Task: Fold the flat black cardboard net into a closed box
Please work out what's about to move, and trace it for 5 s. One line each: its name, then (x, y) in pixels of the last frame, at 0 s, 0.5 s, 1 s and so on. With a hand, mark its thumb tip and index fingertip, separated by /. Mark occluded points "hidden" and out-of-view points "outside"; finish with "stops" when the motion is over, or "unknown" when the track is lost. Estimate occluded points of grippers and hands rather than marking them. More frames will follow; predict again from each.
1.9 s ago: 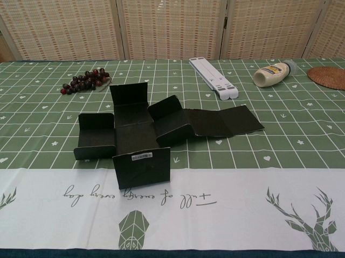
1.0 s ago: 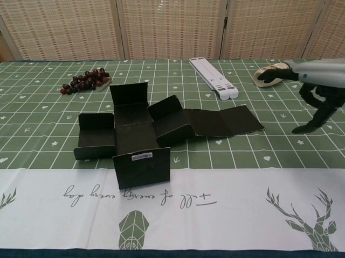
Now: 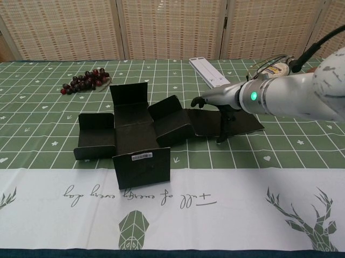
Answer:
black cardboard box: (154, 132) (154, 132) (150, 134) (149, 135) (148, 136) (147, 137) (150, 138) (152, 137) (151, 138) (149, 141) (147, 146)
left robot hand: outside outside outside (41, 142)/(61, 83) (54, 145)/(73, 88) (69, 149)/(86, 92) (77, 152)/(92, 92) (94, 143)/(105, 80) (108, 141)/(116, 82) (110, 151)/(120, 93) (109, 158)/(118, 100)
right robot hand: (217, 142)/(192, 106) (213, 142)/(188, 109) (211, 142)/(186, 110) (210, 143)/(186, 111) (210, 145)/(185, 112) (209, 146)/(185, 113) (209, 146)/(185, 113) (203, 140)/(175, 108) (198, 133)/(164, 104) (196, 127)/(155, 104) (194, 126)/(148, 106)

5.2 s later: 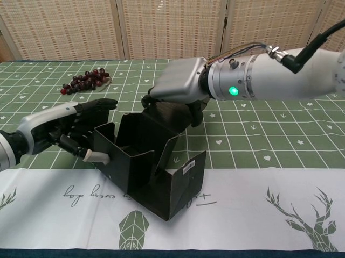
black cardboard box: (146, 147) (147, 147) (145, 145) (145, 143) (144, 142) (141, 140) (140, 140) (140, 138) (138, 137) (122, 118) (97, 91)
left robot hand: (108, 159)/(118, 102) (110, 159)/(120, 105) (111, 162)/(126, 112) (115, 163)/(128, 113) (118, 166)/(124, 117) (119, 166)/(123, 119) (121, 164)/(122, 119) (123, 162)/(122, 119) (119, 160)/(119, 117) (101, 137)/(102, 101) (74, 101)/(75, 76)
right robot hand: (193, 126)/(145, 108) (192, 124)/(141, 107) (188, 121)/(134, 106) (185, 118)/(130, 104) (182, 117)/(126, 103) (175, 116)/(120, 102) (170, 116)/(117, 102) (167, 115)/(111, 93) (167, 113)/(110, 82) (182, 98)/(132, 47) (212, 97)/(174, 29)

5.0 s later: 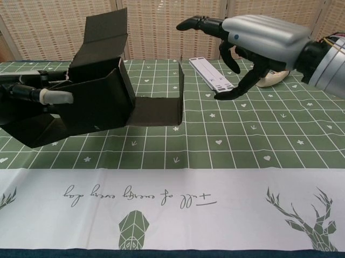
black cardboard box: (95, 89) (90, 79) (90, 88) (99, 104) (108, 121) (116, 132) (118, 134) (120, 135) (121, 136) (121, 135) (119, 133)
left robot hand: (72, 98)/(73, 74) (65, 82)/(68, 63) (65, 95)/(71, 69) (77, 123)/(84, 85) (94, 152)/(100, 103) (102, 164)/(109, 111) (104, 165)/(111, 111) (105, 165)/(112, 112) (106, 166)/(114, 112) (107, 165)/(114, 111) (106, 163)/(113, 109)
right robot hand: (214, 97)/(177, 28) (187, 100)/(156, 15) (161, 97)/(121, 5) (141, 112)/(90, 34) (137, 138)/(83, 88) (144, 156)/(92, 115) (146, 158)/(96, 121) (146, 156)/(102, 129) (147, 158)/(111, 140) (146, 156)/(122, 146) (145, 152)/(127, 144)

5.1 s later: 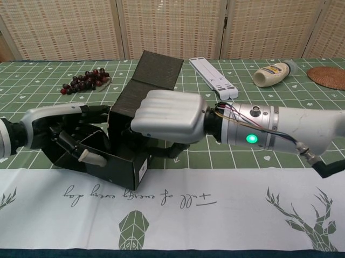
black cardboard box: (119, 133) (128, 130) (130, 133) (123, 132) (112, 130) (112, 130) (110, 131) (111, 125) (125, 92) (133, 64) (135, 50)
left robot hand: (106, 162)/(113, 109) (100, 155)/(118, 102) (81, 139)/(98, 83) (63, 131)/(81, 73) (55, 131)/(72, 71) (50, 128)/(67, 67) (42, 127)/(60, 66) (32, 119)/(44, 57) outside outside (38, 91)/(17, 23)
right robot hand: (144, 151)/(128, 144) (164, 141)/(111, 115) (188, 133)/(146, 103) (186, 130)/(152, 101) (164, 127)/(135, 90) (163, 149)/(142, 99) (146, 160)/(138, 110) (137, 152)/(137, 105) (149, 117)/(154, 78) (157, 90)/(169, 55) (158, 77)/(175, 44)

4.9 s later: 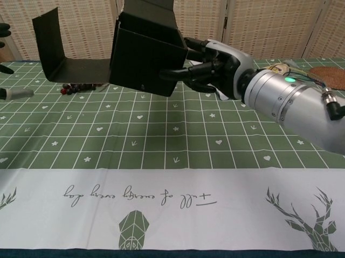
black cardboard box: (136, 47) (133, 62) (125, 86) (122, 106) (124, 116) (124, 119) (126, 124) (129, 131) (130, 132) stops
left robot hand: (33, 93)/(10, 26) (56, 83)/(44, 10) (68, 98)/(62, 26) (85, 124)/(90, 58) (94, 135)/(107, 85) (88, 135)/(102, 92) (96, 143)/(107, 108) (102, 155)/(111, 129) (100, 159)/(107, 138) (102, 166)/(108, 140) (105, 169)/(111, 143)
right robot hand: (160, 74)/(177, 41) (153, 90)/(168, 53) (144, 116)/(153, 75) (141, 136)/(146, 94) (141, 145)/(145, 103) (143, 148)/(145, 106) (145, 155)/(145, 110) (148, 165)/(146, 118) (151, 167)/(149, 119) stops

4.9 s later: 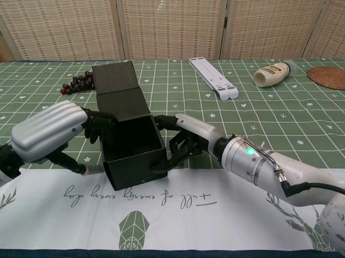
black cardboard box: (130, 133) (130, 134) (132, 134) (133, 134) (131, 127) (136, 110) (131, 118) (131, 120) (131, 120) (132, 119) (136, 118)
left robot hand: (105, 169)/(110, 142) (108, 170)/(115, 145) (113, 171)/(122, 148) (115, 171)/(123, 149) (108, 162)/(126, 126) (89, 143)/(114, 97) (64, 128)/(84, 76) (69, 145)/(82, 75) (91, 158)/(104, 103) (108, 157)/(114, 108) (120, 152)/(118, 108)
right robot hand: (150, 169)/(148, 120) (150, 169)/(148, 120) (153, 170)/(150, 120) (154, 170)/(151, 120) (150, 163)/(150, 115) (150, 144)/(155, 101) (145, 153)/(149, 105) (161, 133)/(161, 78) (186, 84)/(184, 25) (198, 78)/(195, 20) (206, 90)/(202, 35)

